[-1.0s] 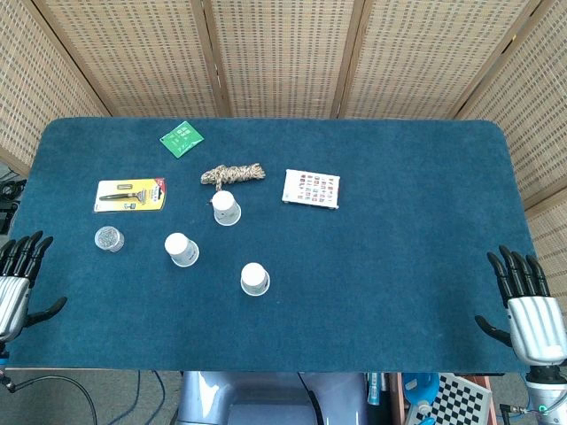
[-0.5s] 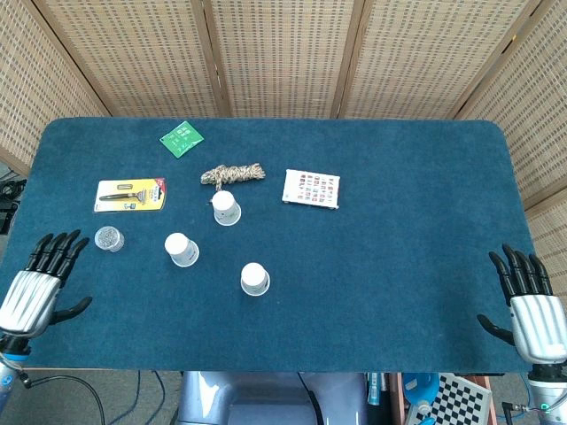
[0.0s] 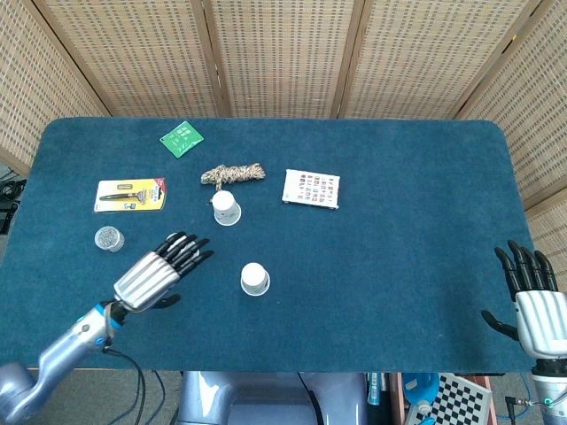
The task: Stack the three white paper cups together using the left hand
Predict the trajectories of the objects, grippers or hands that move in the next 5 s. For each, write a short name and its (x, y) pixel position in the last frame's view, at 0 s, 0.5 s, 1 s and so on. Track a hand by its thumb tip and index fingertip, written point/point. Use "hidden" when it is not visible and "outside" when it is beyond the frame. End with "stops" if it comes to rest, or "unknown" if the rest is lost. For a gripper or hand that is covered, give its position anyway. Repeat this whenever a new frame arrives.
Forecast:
white paper cup: (255, 279) (255, 279) (255, 278) (245, 263) (209, 243) (178, 237) (176, 240) (180, 245) stops
left robot hand: (180, 297)/(213, 252) (245, 290)/(283, 251) (246, 287)/(272, 257) (237, 273)/(256, 245) (203, 256)/(217, 225) (173, 250)/(184, 219) (167, 251)/(181, 215) (174, 238)/(192, 188) (196, 221)/(214, 167) (210, 222)/(227, 173) (219, 219)/(230, 183)
right robot hand: (482, 312)/(495, 248) (485, 310)/(501, 247) (494, 307)/(513, 244) (495, 307)/(516, 243) (492, 308)/(511, 244) (492, 308)/(512, 244) (493, 307)/(513, 243) (492, 307)/(511, 243) (497, 304)/(516, 241) (503, 302)/(524, 239) (506, 302)/(528, 238)

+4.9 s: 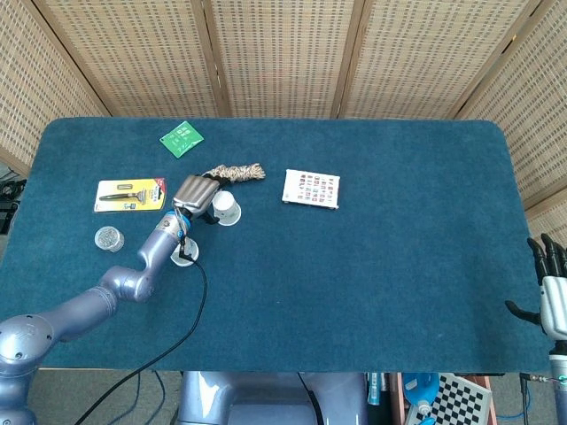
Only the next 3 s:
white paper cup: (226, 208) (228, 207) (229, 205) (190, 222) (175, 234) (171, 237) (169, 237)
left robot hand: (218, 220)/(230, 182) (221, 216)/(229, 188) (221, 214)/(229, 183) (182, 233)/(189, 204) (166, 244)/(174, 216) (163, 247)/(171, 220) (161, 247)/(169, 220)
right robot hand: (506, 302)/(528, 238) (506, 302)/(529, 238) (501, 302)/(522, 240) stops

